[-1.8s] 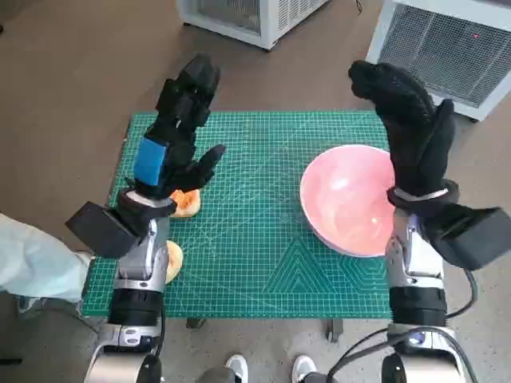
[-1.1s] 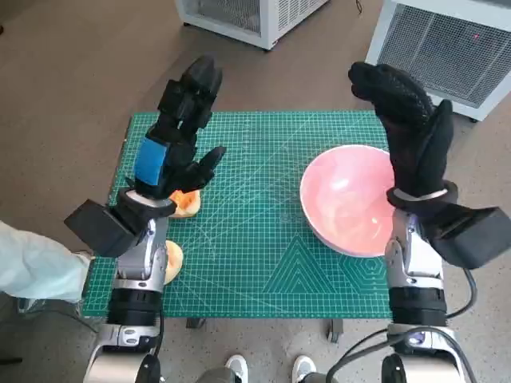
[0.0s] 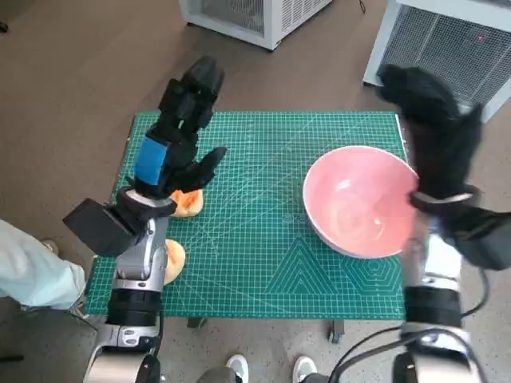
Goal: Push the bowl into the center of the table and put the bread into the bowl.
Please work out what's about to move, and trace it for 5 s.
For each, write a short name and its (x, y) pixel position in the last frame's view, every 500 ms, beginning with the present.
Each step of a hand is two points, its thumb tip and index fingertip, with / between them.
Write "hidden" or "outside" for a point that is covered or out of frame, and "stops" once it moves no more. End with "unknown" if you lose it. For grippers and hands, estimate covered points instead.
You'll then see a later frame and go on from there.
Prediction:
pink bowl: (361, 201) (361, 201) (361, 201) (361, 201) (354, 196) (330, 192) (306, 189) (287, 188) (278, 188) stops
left robot hand: (224, 150)/(211, 59) (220, 148)/(205, 57) (220, 148)/(204, 57) (218, 148)/(202, 58) (214, 150)/(198, 60) (200, 153)/(180, 63) (188, 159)/(165, 69) (178, 164)/(153, 75) (176, 165)/(150, 75) (184, 161)/(157, 72) (195, 156)/(169, 67)
right robot hand: (478, 106)/(384, 69) (509, 124)/(471, 86) (509, 140)/(497, 114) (503, 150)/(467, 133) (473, 150)/(435, 138) (445, 140)/(407, 128) (420, 129)/(382, 119) (398, 121)/(360, 113) (393, 110)/(351, 102) (403, 92)/(355, 79) (411, 79)/(353, 60)

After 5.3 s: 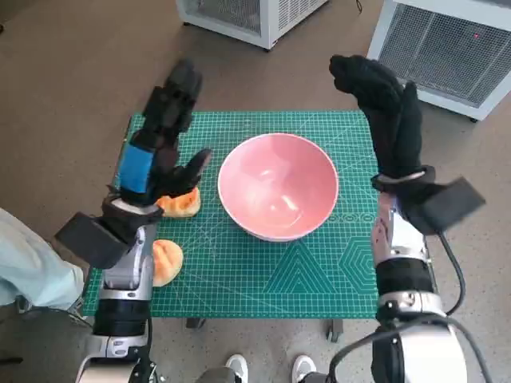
oblong ridged bread: (169, 199) (169, 199) (169, 199) (171, 199) (173, 198) (169, 199) (169, 199) (170, 198) (172, 195) (176, 139) (225, 133)
left robot hand: (210, 151)/(186, 61) (223, 152)/(209, 54) (209, 160)/(204, 66) (172, 180)/(168, 102) (153, 202)/(149, 139) (166, 218)/(171, 163) (176, 218)/(183, 168) (177, 215)/(189, 174) (179, 211)/(191, 172) (186, 163)/(197, 115) (228, 159)/(250, 108)
right robot hand: (411, 83)/(338, 58) (426, 94)/(342, 61) (431, 94)/(343, 59) (426, 93)/(339, 58) (418, 93)/(334, 60) (414, 93)/(330, 61) (416, 90)/(327, 57) (425, 97)/(335, 61) (430, 96)/(338, 59) (434, 97)/(341, 59) (438, 99)/(345, 60)

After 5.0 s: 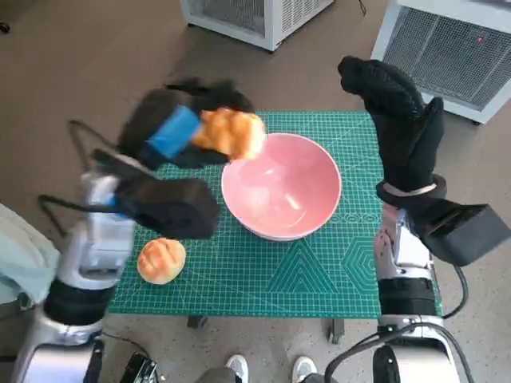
oblong ridged bread: (225, 133) (268, 152) (274, 174) (275, 199) (276, 205) stops
round bread bun: (158, 263) (158, 263) (158, 263) (158, 263) (158, 263) (160, 262) (162, 260) (161, 261) (160, 261) (160, 255) (160, 244)
left robot hand: (228, 159)/(250, 108) (268, 174)/(298, 132) (268, 194)/(303, 150) (262, 199)/(303, 136) (214, 203)/(249, 118) (148, 227)/(178, 132) (124, 256)/(156, 169) (133, 269)/(168, 193) (141, 281)/(179, 217) (146, 279)/(183, 224) (148, 266)/(183, 218)
right robot hand: (438, 99)/(345, 60) (444, 103)/(350, 64) (451, 104)/(355, 64) (464, 105)/(366, 63) (469, 105)/(372, 62) (466, 105)/(370, 65) (462, 103)/(366, 66) (461, 101)/(364, 64) stops

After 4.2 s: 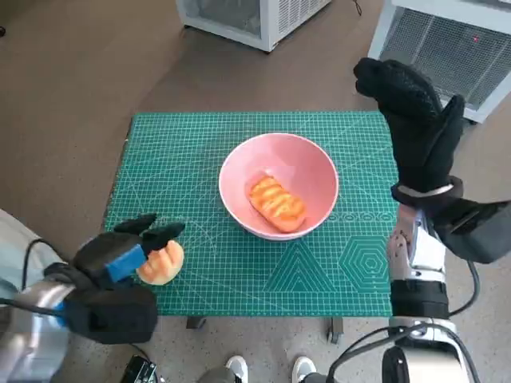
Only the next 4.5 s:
round bread bun: (160, 262) (160, 251) (160, 239) (170, 224) (219, 193) (269, 162) (292, 159) (298, 173) (299, 180) (291, 177)
left robot hand: (145, 286)/(184, 227) (147, 274)/(183, 221) (149, 261)/(183, 216) (160, 244)/(193, 206) (207, 213)/(245, 178) (254, 182)/(296, 149) (277, 177)/(321, 140) (283, 190)/(329, 144) (280, 187)/(316, 122) (263, 161)/(272, 61)
right robot hand: (459, 97)/(362, 61) (460, 97)/(362, 61) (461, 97)/(363, 61) (462, 98)/(363, 62) (463, 103)/(364, 65) (464, 107)/(364, 69) (469, 109)/(368, 69) (477, 108)/(376, 67) (479, 105)/(377, 63) (472, 99)/(368, 59)

